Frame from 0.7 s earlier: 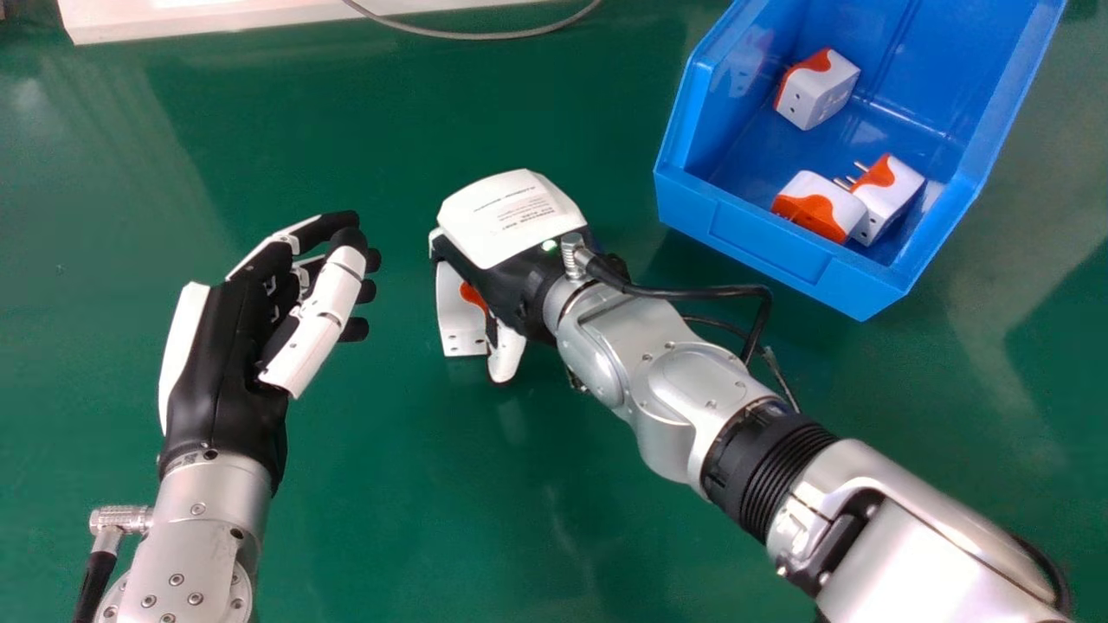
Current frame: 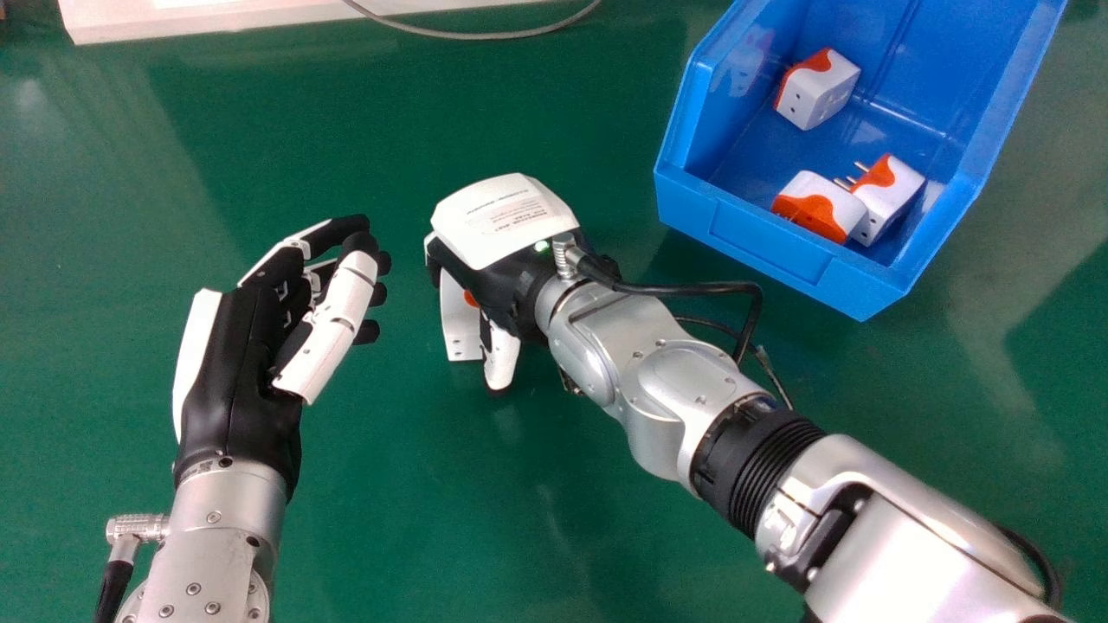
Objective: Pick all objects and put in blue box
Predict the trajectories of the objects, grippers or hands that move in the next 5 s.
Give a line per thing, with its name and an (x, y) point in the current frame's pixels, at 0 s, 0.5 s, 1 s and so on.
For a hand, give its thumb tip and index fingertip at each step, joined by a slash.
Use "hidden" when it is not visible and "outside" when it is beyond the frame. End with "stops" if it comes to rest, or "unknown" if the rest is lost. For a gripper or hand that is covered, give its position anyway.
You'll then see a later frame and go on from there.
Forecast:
white and orange plug adapter: (471, 317) (473, 319) (474, 322) (475, 322) (476, 315) (485, 287) (497, 257) (517, 239) (612, 195) (730, 137) (810, 116)
left robot hand: (365, 241)/(367, 222) (371, 242)/(373, 223) (377, 244)/(379, 225) (376, 241)/(378, 222) (376, 238)/(377, 219) (370, 238)/(371, 218) (363, 239)/(364, 219) (354, 242)/(355, 224) (343, 244)/(345, 226) stops
right robot hand: (495, 389)/(438, 277) (483, 380)/(433, 282) (471, 370)/(428, 287) (467, 371)/(428, 291) (463, 364)/(432, 283) (468, 337)/(443, 252) (477, 311)/(458, 217) (485, 300)/(482, 192) (572, 253)/(586, 129) (684, 187)/(704, 60) (756, 159)/(777, 45)

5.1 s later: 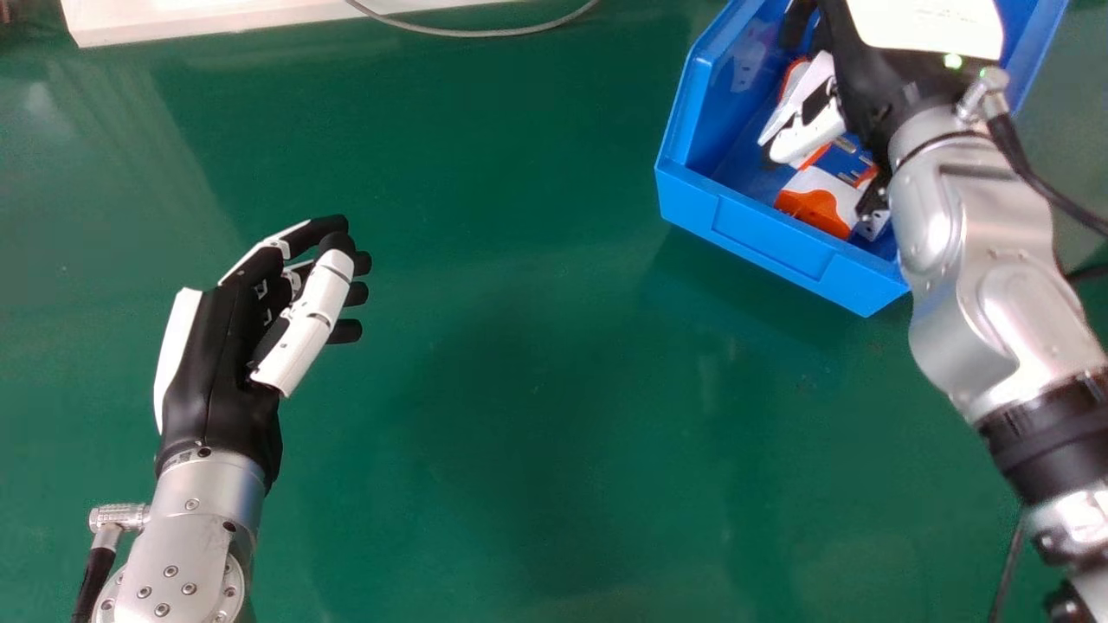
white and orange plug adapter: (824, 114) (841, 130) (845, 131) (849, 132) (852, 132) (851, 129) (850, 126) (848, 126) (844, 129) stops
left robot hand: (343, 239)/(346, 222) (343, 239)/(346, 222) (345, 239)/(350, 222) (348, 240)/(353, 223) (351, 240)/(356, 223) (354, 240)/(358, 222) (357, 239)/(360, 222) (349, 242)/(352, 224) (325, 249)/(329, 231) (301, 256)/(305, 237) (286, 292)/(292, 261)
right robot hand: (769, 156)/(789, 45) (784, 171)/(805, 69) (790, 167)/(812, 69) (795, 163)/(818, 68) (791, 156)/(819, 62) (772, 145)/(812, 48) (754, 133)/(804, 34) (722, 172)/(792, 56) (669, 288)/(773, 130) (616, 403)/(753, 204) (661, 407)/(730, 271)

